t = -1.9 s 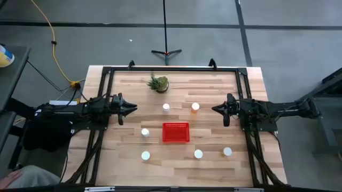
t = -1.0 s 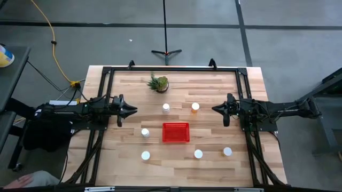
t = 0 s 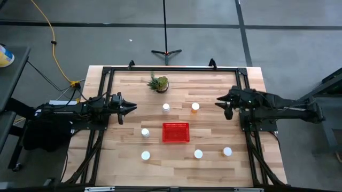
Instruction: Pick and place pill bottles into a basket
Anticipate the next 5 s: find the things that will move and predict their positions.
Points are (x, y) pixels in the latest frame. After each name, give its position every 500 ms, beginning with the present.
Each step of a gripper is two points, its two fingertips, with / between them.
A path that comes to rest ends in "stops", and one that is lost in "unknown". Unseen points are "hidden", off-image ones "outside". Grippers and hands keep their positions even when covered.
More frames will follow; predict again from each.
robot's right gripper: (215, 103)/(216, 99) (207, 109)/(209, 100) (198, 109)/(199, 101) (195, 110)/(196, 102) (194, 109)/(195, 101) (192, 105)/(195, 98) (194, 107)/(197, 100) (193, 108)/(198, 99) (192, 114)/(197, 104) (191, 112)/(195, 105) (192, 110)/(195, 105)

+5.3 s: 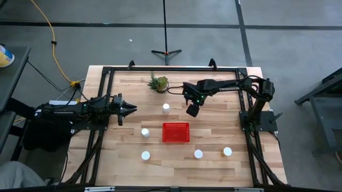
robot's right gripper: (192, 110)/(195, 105) (192, 110)/(195, 106) (191, 107)/(193, 102) (187, 104)/(190, 98) (186, 113)/(188, 107) (183, 121)/(186, 115) (181, 128)/(184, 121) (180, 131)/(183, 125) stops

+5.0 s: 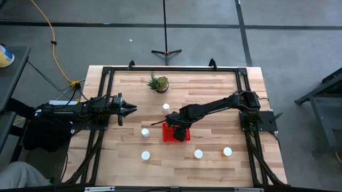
robot's right gripper: (180, 130)/(183, 124) (180, 132)/(183, 126) (180, 134)/(184, 126) (178, 130)/(182, 121) (170, 116)/(175, 107) (164, 110)/(169, 102) (163, 112)/(167, 104) (164, 113)/(168, 105) (162, 113)/(166, 106) (161, 113)/(164, 107) (161, 112)/(163, 108)

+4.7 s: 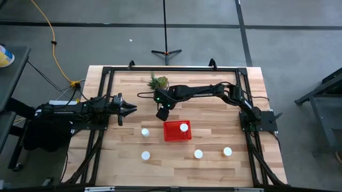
robot's right gripper: (161, 112)/(164, 107) (161, 113)/(164, 109) (160, 110)/(162, 105) (163, 113)/(166, 109) (167, 124)/(169, 119) (170, 131)/(173, 126) (170, 130)/(173, 125) (171, 134)/(174, 129) (175, 135)/(178, 131) (178, 136)/(181, 132) (168, 136)/(172, 132)

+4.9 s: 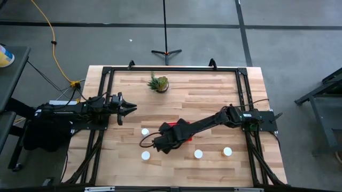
robot's right gripper: (170, 136)/(173, 132) (165, 133)/(169, 129) (165, 134)/(170, 128) (165, 132)/(171, 124) (161, 131)/(167, 123) (150, 125)/(155, 117) (147, 125)/(150, 116) (151, 102)/(155, 92) (168, 96)/(170, 84) (193, 86)/(196, 74) (189, 95)/(193, 86)

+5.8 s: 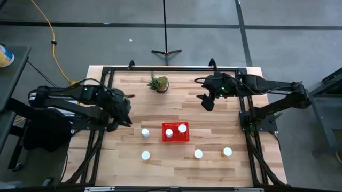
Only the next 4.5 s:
robot's left gripper: (131, 124)/(130, 127) (137, 138)/(135, 142) (143, 146)/(141, 150) (149, 142)/(147, 151) (143, 153)/(140, 164) (146, 150)/(144, 161) (147, 146)/(144, 157) (150, 149)/(148, 160) stops

